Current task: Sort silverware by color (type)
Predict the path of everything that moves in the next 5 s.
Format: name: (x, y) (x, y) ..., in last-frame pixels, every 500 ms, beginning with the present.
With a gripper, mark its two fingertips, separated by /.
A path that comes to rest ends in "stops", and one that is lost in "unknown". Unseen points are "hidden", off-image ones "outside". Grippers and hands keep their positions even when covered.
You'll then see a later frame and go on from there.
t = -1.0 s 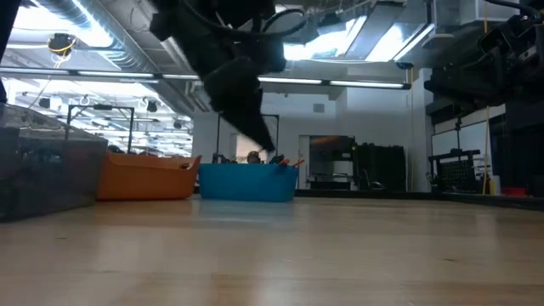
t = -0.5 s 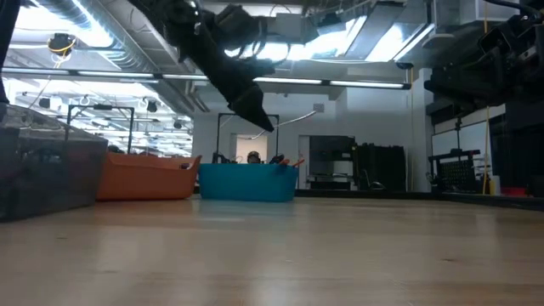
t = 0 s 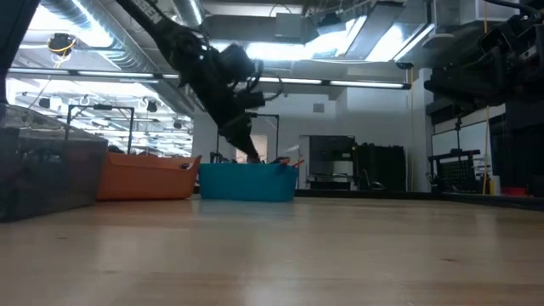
robot's left gripper: (257, 154)/(257, 154) (250, 171)/(251, 172) (249, 171)/(250, 172) (253, 164)/(254, 164) (255, 87)/(255, 87) (252, 21)/(252, 21) (209, 36)/(209, 36) (163, 59)/(163, 59) (145, 51)/(145, 51) (142, 46)/(142, 46) (141, 54)/(141, 54)

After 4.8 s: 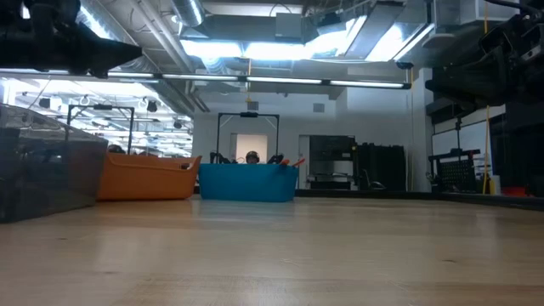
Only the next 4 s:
robot's left gripper: (142, 50)/(142, 50) (139, 63)/(139, 63) (144, 73)/(144, 73) stops

